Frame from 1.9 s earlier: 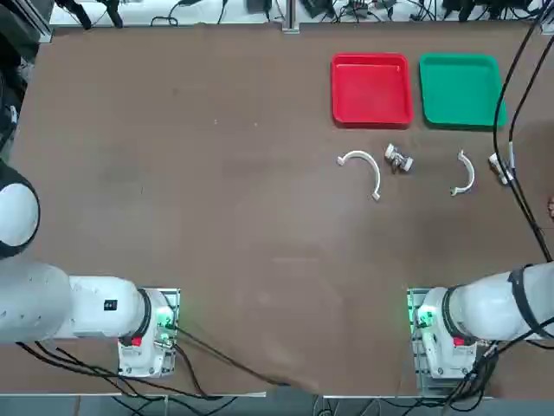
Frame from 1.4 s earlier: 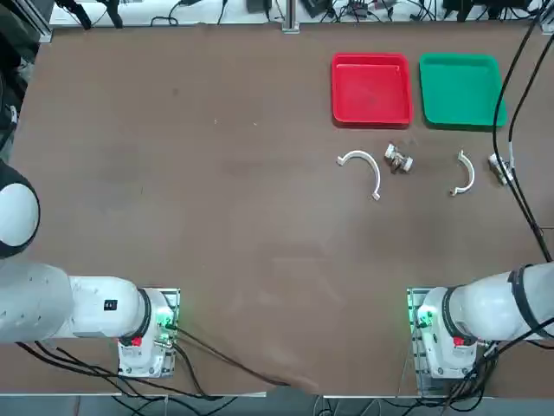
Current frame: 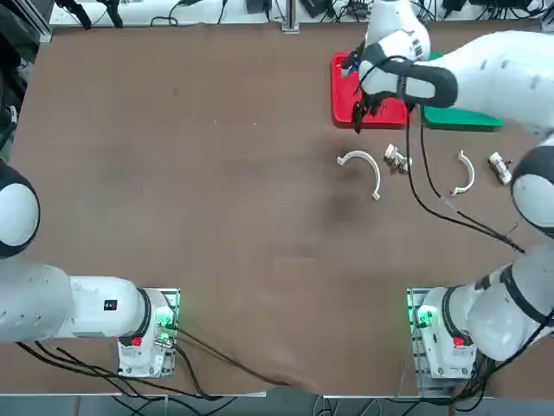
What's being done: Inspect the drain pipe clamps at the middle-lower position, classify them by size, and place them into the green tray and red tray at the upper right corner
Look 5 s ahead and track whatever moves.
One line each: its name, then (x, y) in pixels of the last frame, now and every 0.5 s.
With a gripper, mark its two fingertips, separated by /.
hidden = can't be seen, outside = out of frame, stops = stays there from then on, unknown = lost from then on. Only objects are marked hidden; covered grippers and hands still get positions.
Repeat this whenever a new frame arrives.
large white pipe clamp: (362, 172) (362, 172) (362, 172) (362, 172) (361, 174) (357, 154) (367, 118) (374, 91) stops
right gripper: (357, 133)/(361, 124) (360, 154)/(364, 145) (361, 165)/(365, 154) (362, 168)/(366, 156) (363, 167)/(365, 159) (364, 146)/(366, 138) (373, 111)/(377, 104) (382, 85)/(387, 78) (386, 80)/(400, 73) (405, 98)/(422, 92) (429, 124)/(447, 119)

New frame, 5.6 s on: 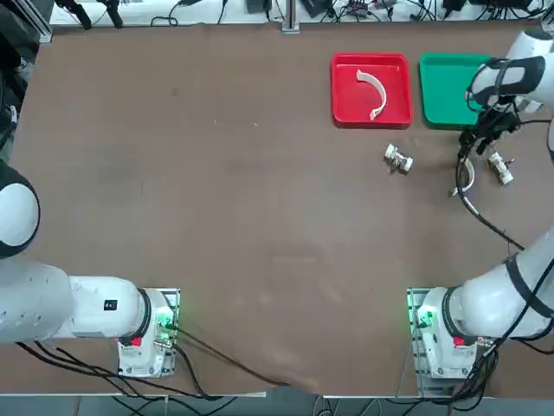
small white pipe clamp: (465, 173) (465, 173) (465, 173) (467, 164) (473, 126) (468, 93) (460, 88) stops
right gripper: (460, 157)/(479, 153) (465, 171)/(485, 167) (465, 174)/(480, 171) (469, 166)/(477, 163) (477, 125)/(484, 122) (470, 92)/(477, 88) (462, 85)/(470, 81) (461, 59)/(479, 53) outside outside outside

